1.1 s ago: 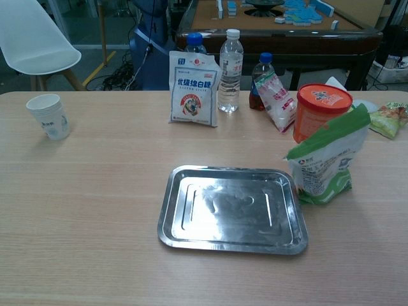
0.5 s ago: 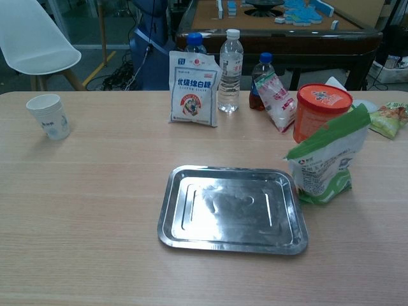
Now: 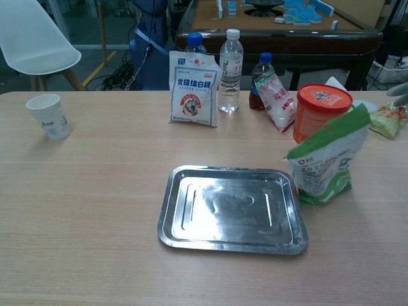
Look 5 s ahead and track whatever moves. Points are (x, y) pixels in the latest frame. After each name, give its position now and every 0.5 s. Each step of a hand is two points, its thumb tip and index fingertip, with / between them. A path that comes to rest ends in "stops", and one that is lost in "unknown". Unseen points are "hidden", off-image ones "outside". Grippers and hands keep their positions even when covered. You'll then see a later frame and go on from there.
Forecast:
green and white starch bag: (326, 159) (326, 159) (329, 159) (329, 159) (324, 159) (321, 159) (320, 159) (310, 145) (289, 139) (275, 147) (279, 160)
right robot hand: (407, 145)/(387, 93) (351, 173)/(323, 120) (356, 192)/(334, 135) (356, 190)/(335, 136) (339, 200)/(318, 147) (336, 197)/(316, 148) (334, 180)/(323, 152) (330, 161)/(319, 137) (311, 145)/(298, 125) (296, 145)/(280, 127) (298, 154)/(279, 137)

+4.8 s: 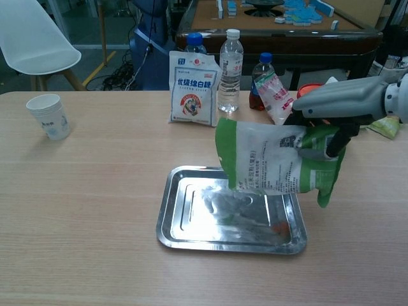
green and white starch bag: (279, 158) (279, 164) (284, 147) (294, 148) (299, 151) (303, 152) (305, 156) (308, 166) (333, 173) (352, 180) (357, 183)
right robot hand: (298, 152)/(280, 135) (296, 157)/(278, 140) (302, 147)/(288, 129) (314, 155)/(303, 136) (319, 163)/(311, 141) (322, 164)/(316, 142) (325, 167)/(317, 145) (330, 177)/(322, 155) (346, 195)/(342, 163) (372, 208)/(375, 167) outside

